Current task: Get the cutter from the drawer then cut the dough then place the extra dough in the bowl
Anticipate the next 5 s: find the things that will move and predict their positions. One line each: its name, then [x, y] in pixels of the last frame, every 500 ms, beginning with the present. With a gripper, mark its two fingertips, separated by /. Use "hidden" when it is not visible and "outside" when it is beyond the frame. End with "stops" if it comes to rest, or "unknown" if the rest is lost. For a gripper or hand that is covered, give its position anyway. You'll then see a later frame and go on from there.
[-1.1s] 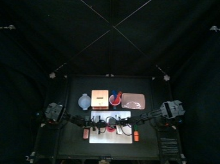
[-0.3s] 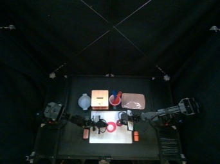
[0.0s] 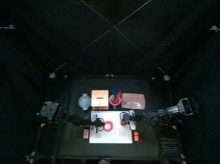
pink dough ring: [108, 126] [108, 126] [108, 126] [108, 126] [108, 126] [108, 125] [107, 118] [94, 100] [84, 97] [85, 101] [85, 102]
left gripper: [105, 125]/[105, 124] [105, 125]/[105, 122] [106, 126]/[106, 121] [107, 126]/[107, 121] [107, 125]/[107, 121] [108, 122]/[108, 121] [106, 116]/[106, 115] [92, 99]/[91, 98] [82, 97]/[81, 96] [83, 100]/[83, 99] [88, 101]/[87, 99]
right gripper: [122, 120]/[122, 123] [121, 120]/[121, 123] [121, 120]/[121, 123] [121, 120]/[121, 123] [121, 120]/[121, 123] [121, 120]/[121, 123] [121, 120]/[121, 123] [121, 120]/[121, 123] [121, 120]/[121, 123] [121, 118]/[121, 124] [119, 116]/[120, 124]

